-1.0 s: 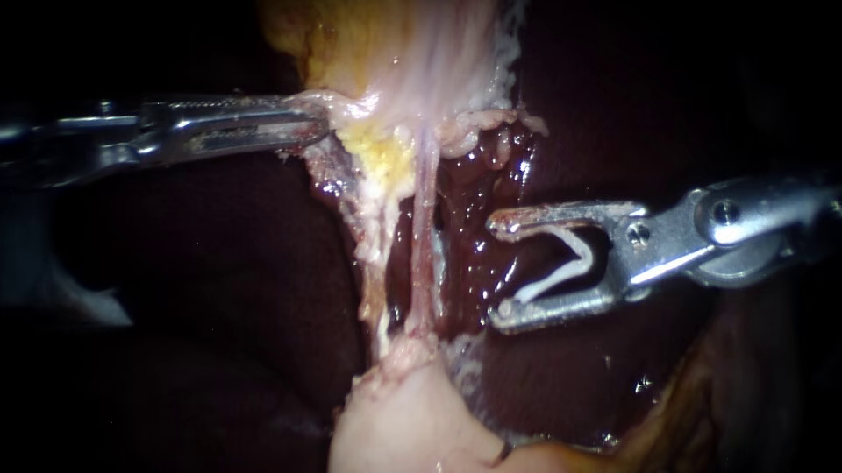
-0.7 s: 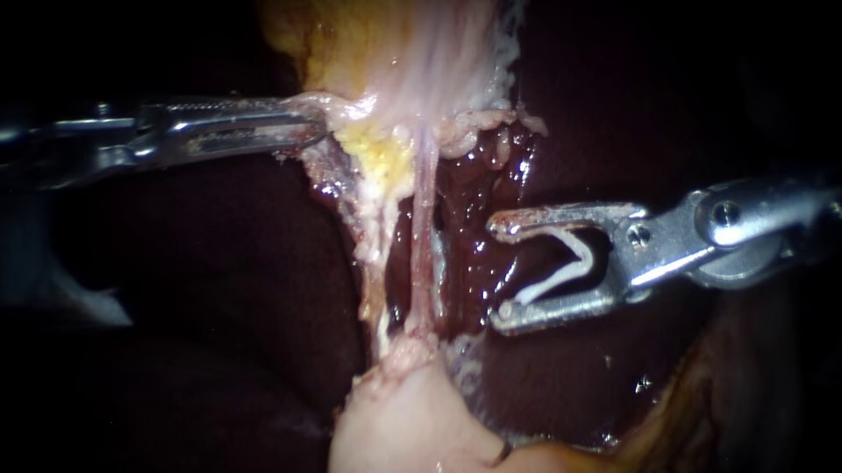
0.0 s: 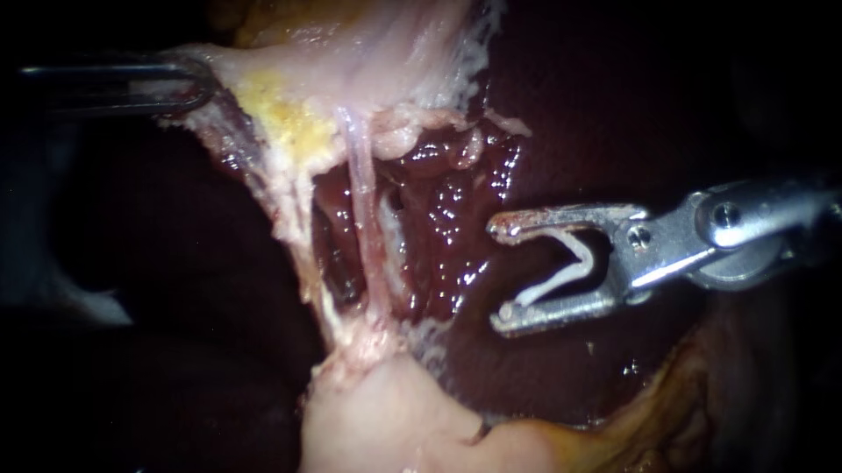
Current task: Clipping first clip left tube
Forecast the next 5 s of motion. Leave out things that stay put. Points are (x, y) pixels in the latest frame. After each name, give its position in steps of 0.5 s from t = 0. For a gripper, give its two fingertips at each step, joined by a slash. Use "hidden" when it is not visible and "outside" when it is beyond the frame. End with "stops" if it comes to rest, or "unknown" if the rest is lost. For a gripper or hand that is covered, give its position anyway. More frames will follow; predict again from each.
white surgical clip: (556, 265) (488, 282) (393, 322) (382, 329) (367, 339) (338, 345) (311, 355) (298, 376) (289, 397) (287, 395) (280, 390)
gallbladder with two tubes: (339, 83) (347, 95) (350, 97) (350, 98) (351, 98) (351, 99) (350, 101) stops
left gripper: (209, 76)/(207, 96) (221, 87)/(218, 106) (228, 89)/(225, 109) stops
right gripper: (492, 229)/(496, 321) (424, 248)/(418, 342) (341, 292)/(337, 377) (332, 298)/(328, 383) (321, 307)/(316, 390) (291, 316)/(291, 394) (264, 329)/(266, 401) (251, 353)/(252, 425) (240, 377)/(243, 449) (238, 379)/(239, 438) (230, 382)/(230, 399)

